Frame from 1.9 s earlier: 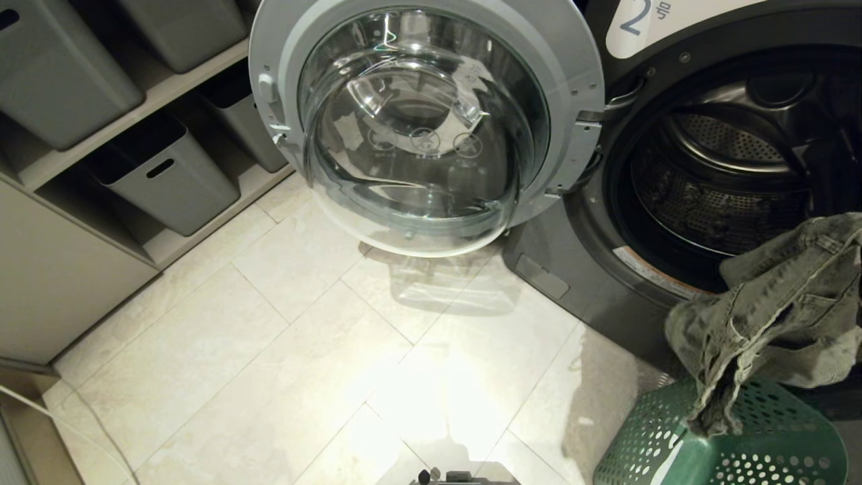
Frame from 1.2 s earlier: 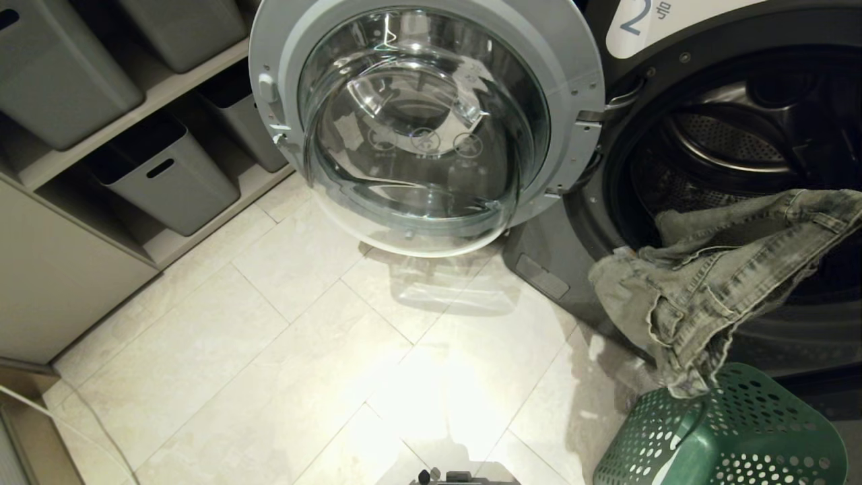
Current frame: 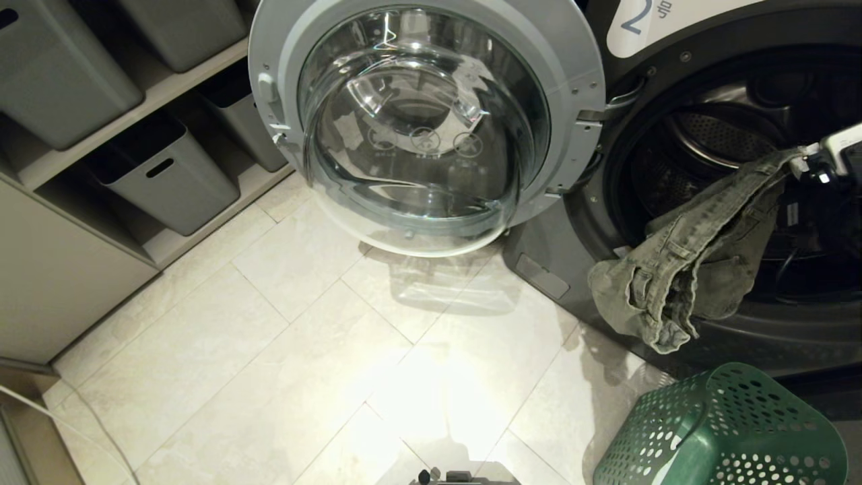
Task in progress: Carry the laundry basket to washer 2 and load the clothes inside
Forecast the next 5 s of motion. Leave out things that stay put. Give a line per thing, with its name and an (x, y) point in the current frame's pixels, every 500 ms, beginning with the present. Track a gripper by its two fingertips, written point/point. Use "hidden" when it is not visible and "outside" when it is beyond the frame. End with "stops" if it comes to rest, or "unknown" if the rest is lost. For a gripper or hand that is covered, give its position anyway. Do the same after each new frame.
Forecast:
olive green trousers: (694, 256) (685, 250) (680, 248) (677, 240) (677, 232) (687, 221) (695, 215) (692, 215) (678, 218) (669, 223) (670, 223)
robot's right gripper: (798, 155)/(802, 154) (785, 140)/(789, 139) (776, 134)/(780, 133) (781, 121)/(785, 120) (792, 110)/(795, 110) (828, 86)/(832, 86) (840, 78)/(844, 78) (834, 88)/(838, 88) (774, 155)/(778, 155) (746, 202)/(749, 202) (737, 209)/(763, 209)

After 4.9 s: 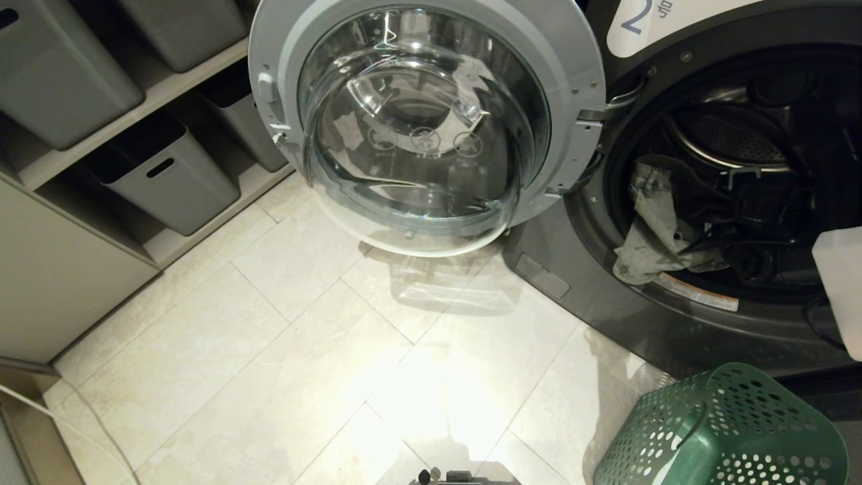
olive green trousers: (668, 225) (675, 219) (679, 216) (682, 217) (684, 218) (683, 217) (683, 215) (690, 210) (694, 207) stops
robot's right gripper: (740, 213)/(753, 213) (728, 206)/(777, 208) (726, 212)/(791, 216) (740, 242)/(805, 248) (736, 269)/(739, 269) (690, 288)/(692, 288) (661, 259)/(663, 259) (688, 216)/(690, 217) (708, 171)/(710, 172) (720, 174)/(722, 174) (710, 220)/(712, 221)

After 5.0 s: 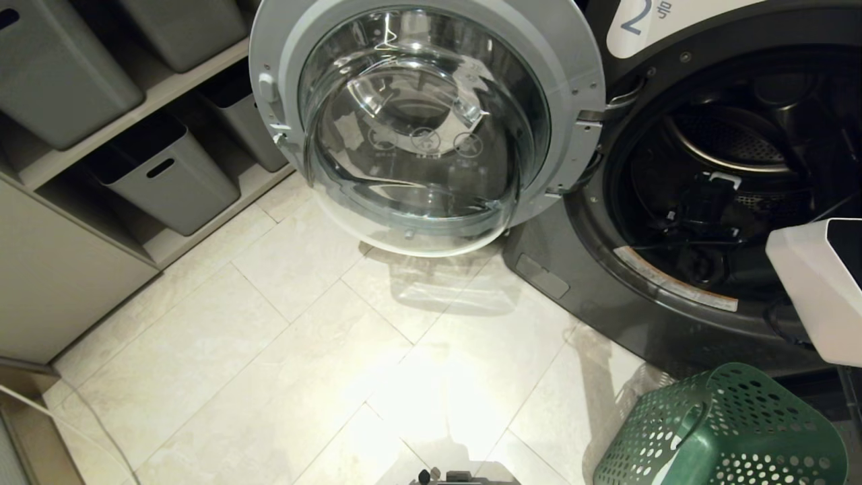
robot's right gripper: (710, 220)/(712, 221) (725, 233)/(727, 234) (730, 238)/(733, 239) (724, 287)/(727, 288) (770, 359)/(774, 359) (808, 464)/(811, 463) outside outside outside stops

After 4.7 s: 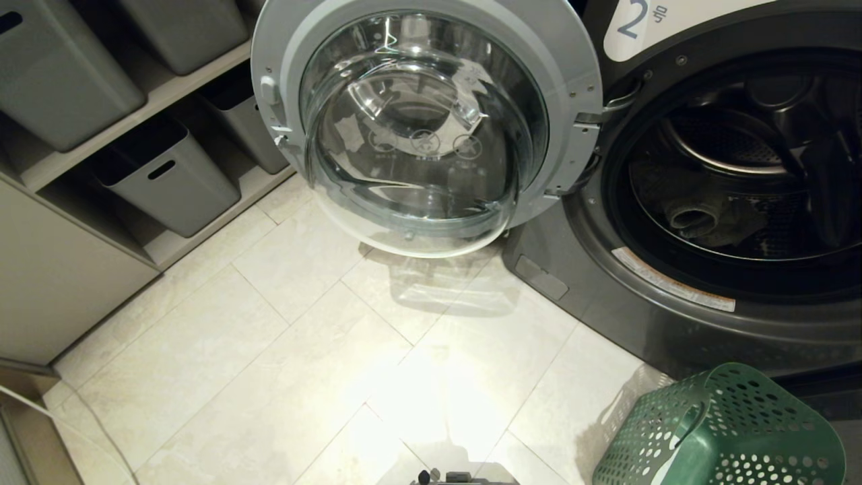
olive green trousers: (699, 206) (690, 217) (672, 238) (663, 256) (663, 259) (663, 259) (639, 253) (564, 235) (460, 222) (405, 221) (402, 222)
round glass washer door: (424, 108) (426, 123) (428, 152) (430, 177) (431, 179) (431, 179) (406, 181) (313, 196) (176, 243) (106, 279) (103, 281)

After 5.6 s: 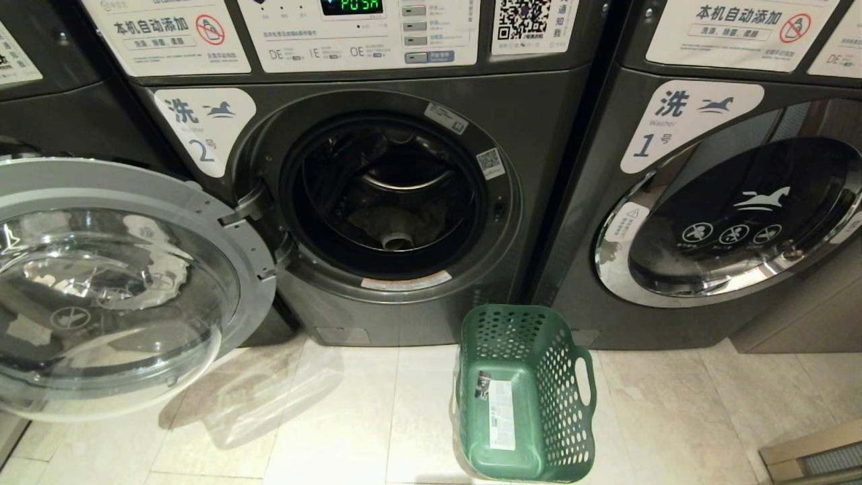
olive green trousers: (399, 222) (399, 222) (399, 222) (399, 227) (400, 241) (401, 254) (402, 265) (402, 271) stops
round glass washer door: (98, 284) (98, 284) (98, 284) (102, 287) (115, 295) (127, 302) (136, 308) (139, 312) stops

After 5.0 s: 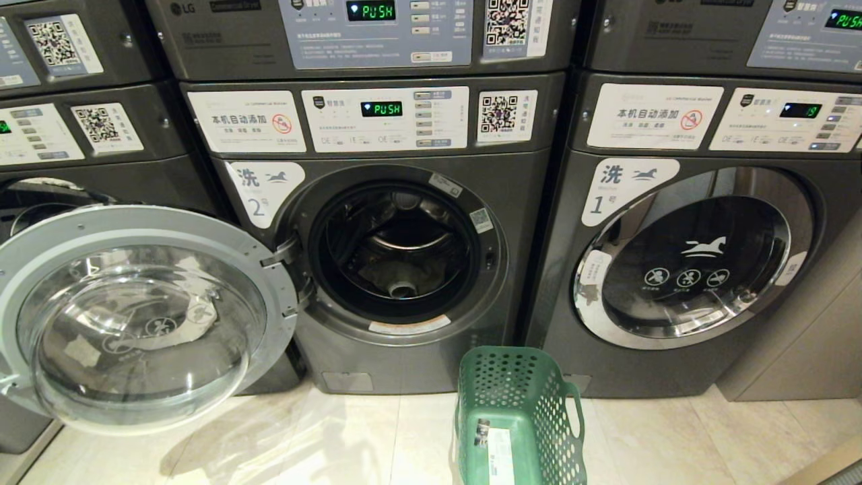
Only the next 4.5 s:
robot's left gripper: outside outside outside outside outside outside outside outside/(0, 250) (2, 264)/(4, 263) outside

